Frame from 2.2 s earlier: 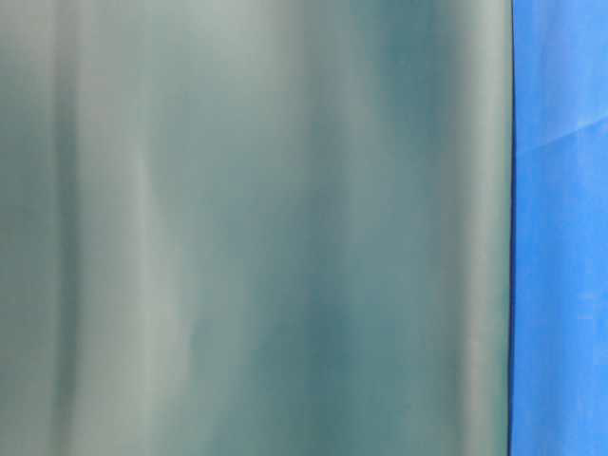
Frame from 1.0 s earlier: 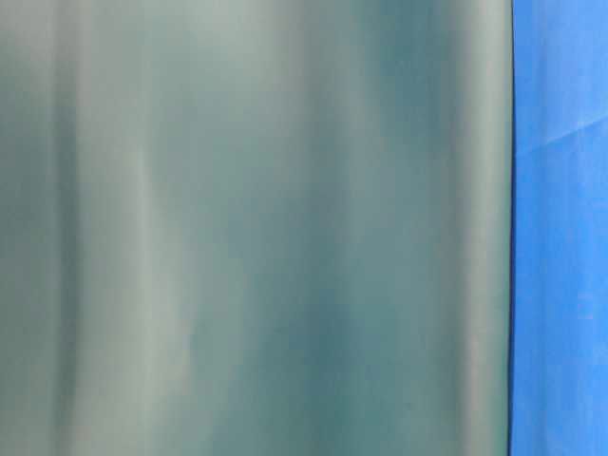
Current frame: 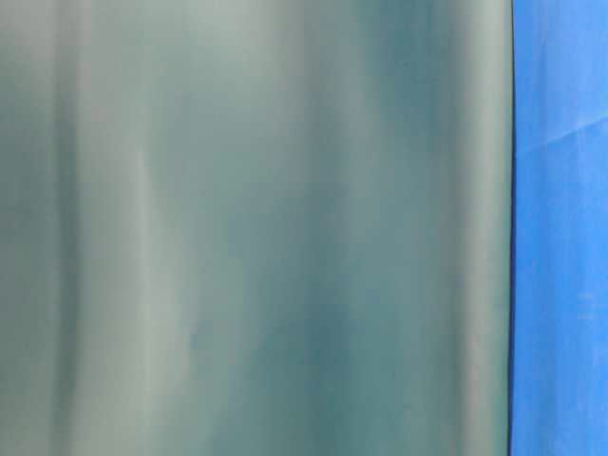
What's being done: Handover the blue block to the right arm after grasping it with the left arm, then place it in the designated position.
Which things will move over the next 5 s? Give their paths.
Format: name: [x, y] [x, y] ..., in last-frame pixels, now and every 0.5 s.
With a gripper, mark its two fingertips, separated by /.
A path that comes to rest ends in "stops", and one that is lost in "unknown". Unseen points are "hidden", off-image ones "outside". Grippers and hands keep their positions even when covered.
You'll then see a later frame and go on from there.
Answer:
left gripper: outside outside [237, 92]/[260, 111] [244, 76]/[267, 99] [360, 81]/[360, 90] [471, 137]/[461, 140] [489, 145]/[477, 149] [500, 145]/[487, 150] [520, 148]/[504, 154] outside outside

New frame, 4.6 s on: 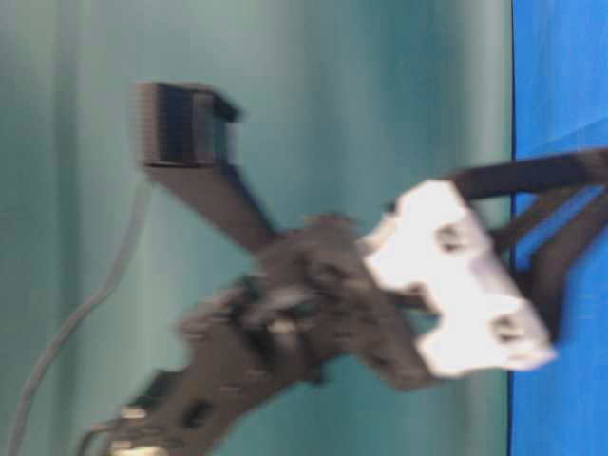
blue block: hidden hidden hidden hidden hidden [411, 202] [373, 207] [348, 211] [339, 208] [278, 222] [173, 273]
left gripper: outside outside outside outside outside [457, 196]/[443, 199] [416, 200]/[405, 203] [389, 203]/[380, 205] [381, 199]/[372, 202] [312, 210]/[311, 214] [191, 255]/[207, 258]

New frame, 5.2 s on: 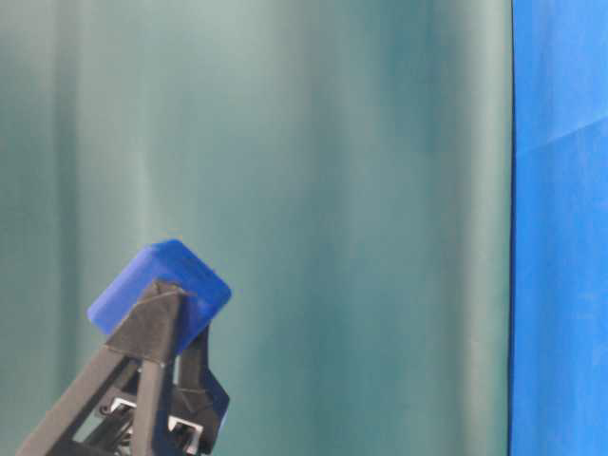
right gripper: outside outside outside outside outside outside outside outside outside [99, 66]/[225, 33] [96, 263]/[224, 222]

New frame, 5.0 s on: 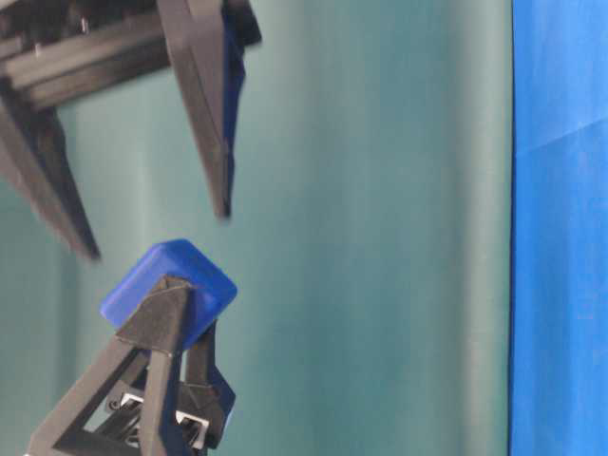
blue block: [168, 299] [159, 298] [159, 298] [160, 297] [156, 296] [153, 240] [125, 107] [123, 65] [128, 49] [134, 34] [141, 20]
left gripper: [180, 278]/[203, 276] [176, 281]/[200, 276] [178, 279]/[202, 275] [180, 278]/[202, 275] [177, 283]/[209, 270] [177, 283]/[213, 268] stops
right gripper: [96, 259]/[223, 219] [95, 381]/[233, 337] [119, 367]/[233, 337] [128, 361]/[233, 336] [128, 360]/[229, 336] [135, 306]/[226, 277] [109, 179]/[194, 151] [116, 140]/[190, 109] [132, 124]/[171, 92] [147, 106]/[161, 76] [161, 89]/[165, 60]

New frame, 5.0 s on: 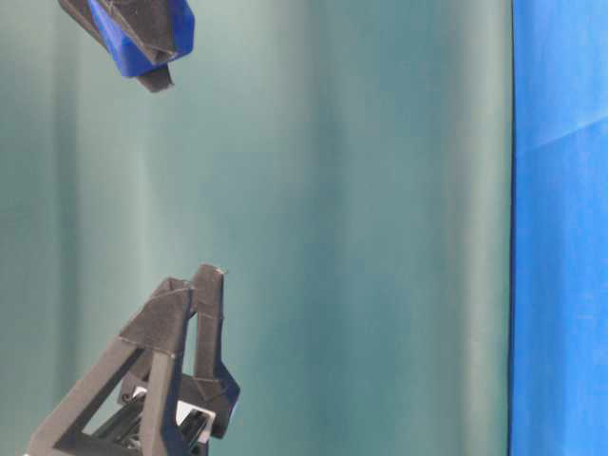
blue block: [141, 20] [144, 19] [146, 18] [174, 6] [229, 1] [230, 1] [263, 2] [389, 27] [576, 86] hidden hidden
right gripper: [161, 88]/[165, 60] [165, 87]/[169, 59] [167, 85]/[171, 57] [201, 67]/[204, 38] [262, 13]/[268, 0] [263, 13]/[269, 0] [298, 22]/[309, 0] [420, 61]/[439, 26] [589, 124]/[606, 90] outside outside

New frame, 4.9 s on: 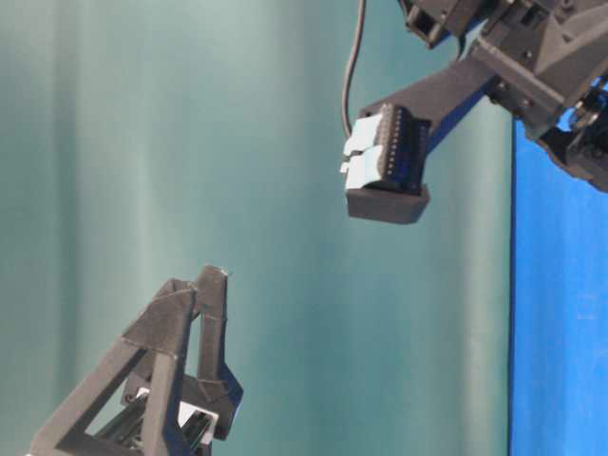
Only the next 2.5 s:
right gripper: outside outside outside [451, 140]/[494, 114] [339, 84]/[357, 51] [275, 51]/[277, 15]

